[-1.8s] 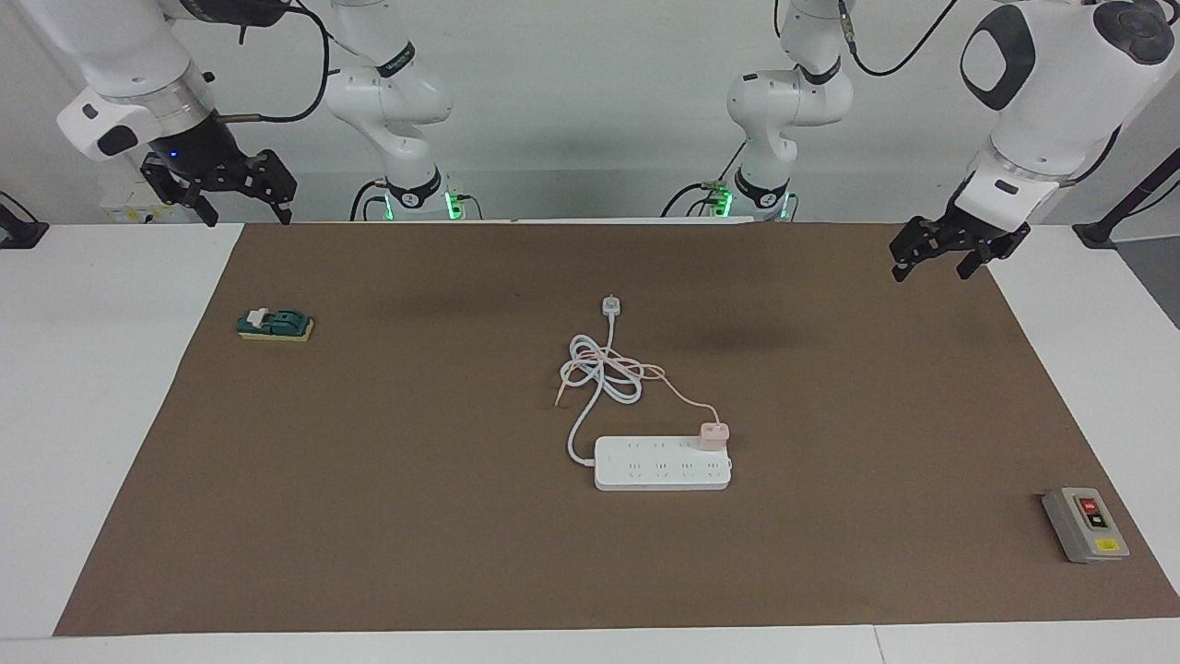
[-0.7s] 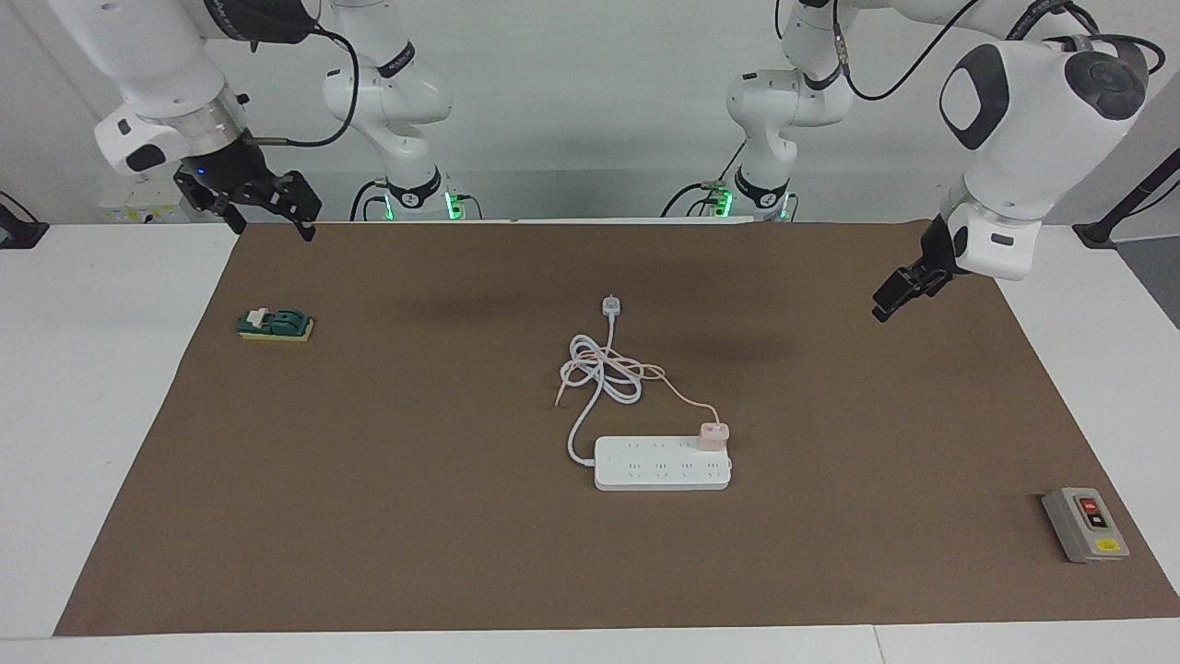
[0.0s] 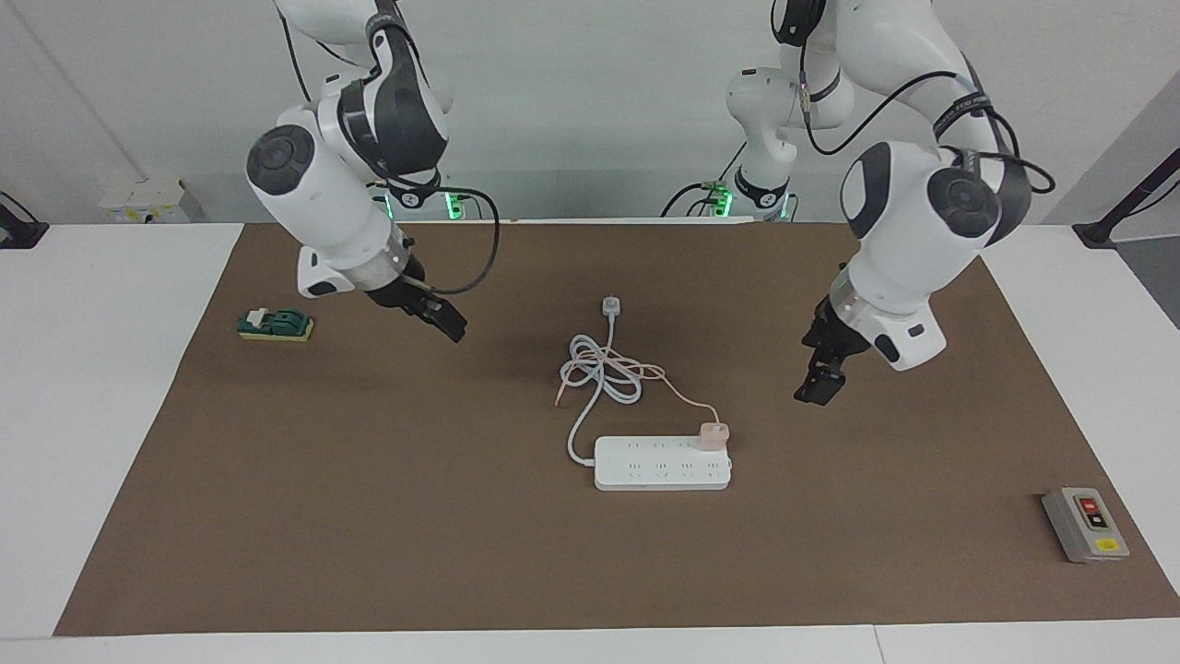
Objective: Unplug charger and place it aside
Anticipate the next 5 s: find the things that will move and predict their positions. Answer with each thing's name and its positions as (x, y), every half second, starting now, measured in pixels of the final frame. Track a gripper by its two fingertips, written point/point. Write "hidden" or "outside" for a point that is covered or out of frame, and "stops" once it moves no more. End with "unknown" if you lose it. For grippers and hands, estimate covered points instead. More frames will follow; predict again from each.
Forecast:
robot's left gripper: (801, 399)/(806, 349) (733, 448)/(722, 398) (731, 457)/(719, 407) (721, 464)/(710, 414) (718, 464)/(708, 414) (719, 465)/(709, 416) (721, 466)/(711, 417) (723, 464)/(713, 414) (721, 460)/(713, 418) (719, 450)/(715, 432) (719, 448)/(717, 433)
robot's right gripper: (420, 313)/(462, 338) (546, 372)/(564, 414) (595, 426)/(596, 478) (624, 433)/(628, 484) (632, 426)/(640, 476) (631, 427)/(643, 475) (626, 434)/(638, 483) stops

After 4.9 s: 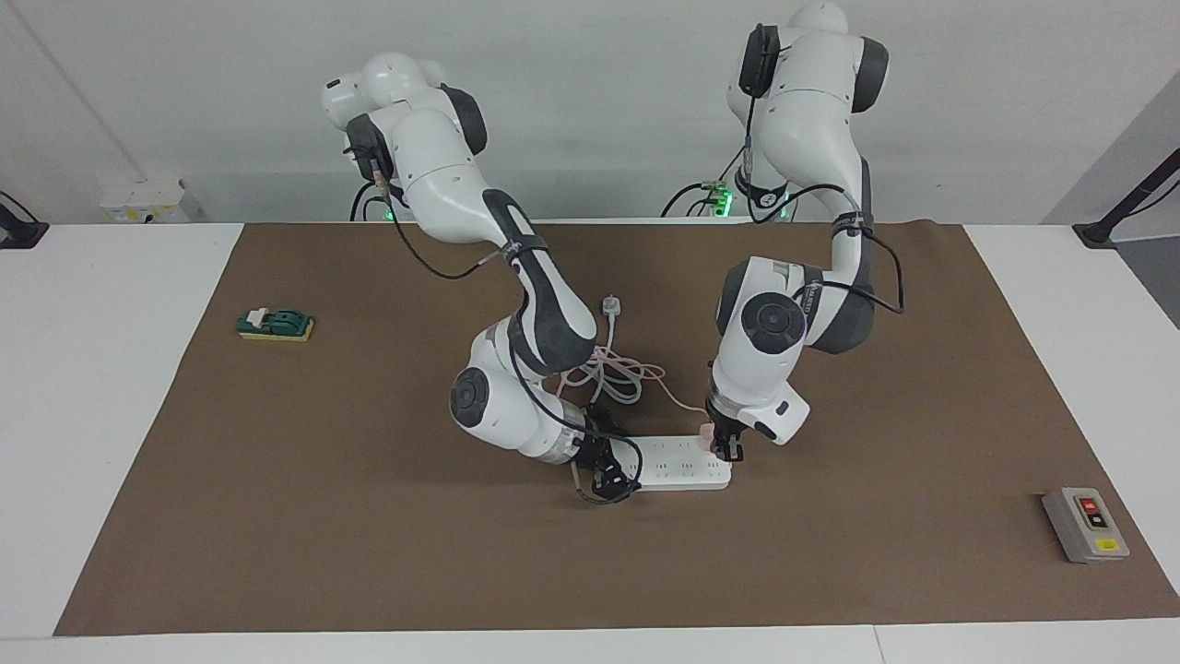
pink charger with cable: (714, 435) (738, 406) (813, 366) (857, 317) (836, 295) (827, 297) (827, 290) (822, 284) stops
robot's left gripper: (719, 449)/(716, 434) (739, 425)/(737, 409) (807, 376)/(817, 364) (868, 325)/(883, 323) (829, 299)/(843, 300) (813, 305)/(825, 306) (833, 306)/(853, 308) (897, 292)/(937, 299) (947, 288)/(993, 288) (960, 250)/(1011, 239) (954, 217)/(1006, 206)
robot's right gripper: (625, 439)/(636, 485) (625, 439)/(636, 485) (625, 440)/(637, 488) (626, 439)/(639, 487) (598, 430)/(610, 481) (536, 405)/(546, 458) (419, 362)/(441, 404) (326, 338)/(381, 351) (226, 287)/(299, 279) (211, 216)/(283, 210) (222, 228)/(293, 222)

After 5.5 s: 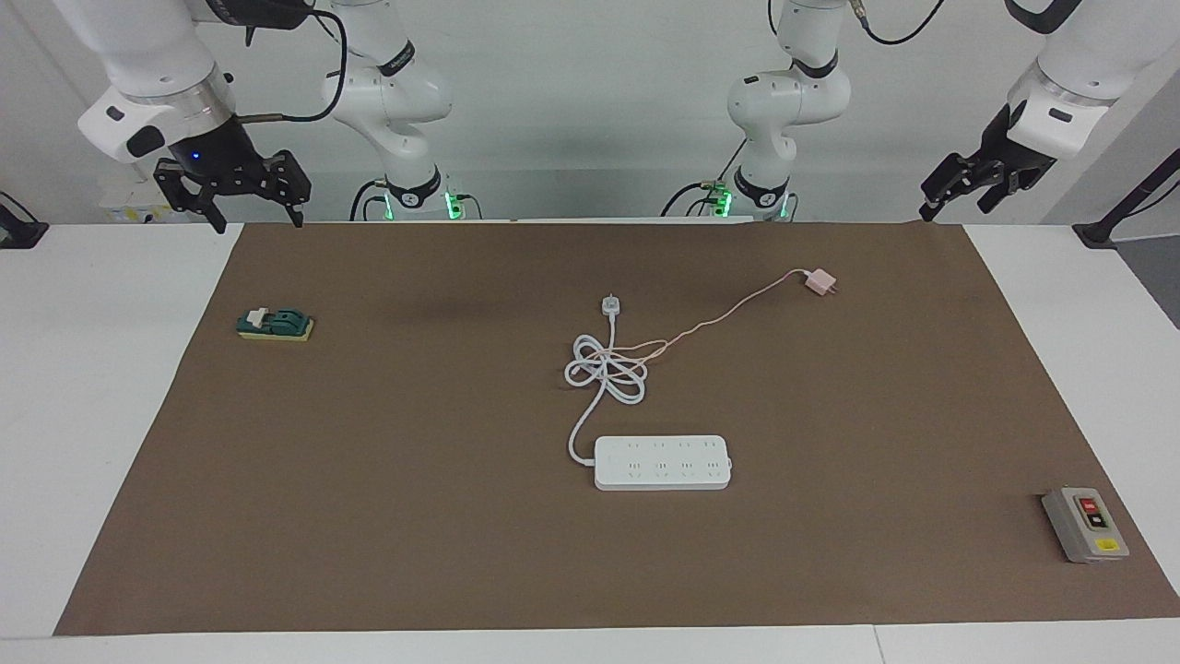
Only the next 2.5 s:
robot's left gripper: (930, 216)/(983, 207) (919, 234)/(974, 228) (900, 237)/(954, 231) (899, 248)/(955, 242) (888, 258)/(944, 253) (880, 258)/(937, 255)

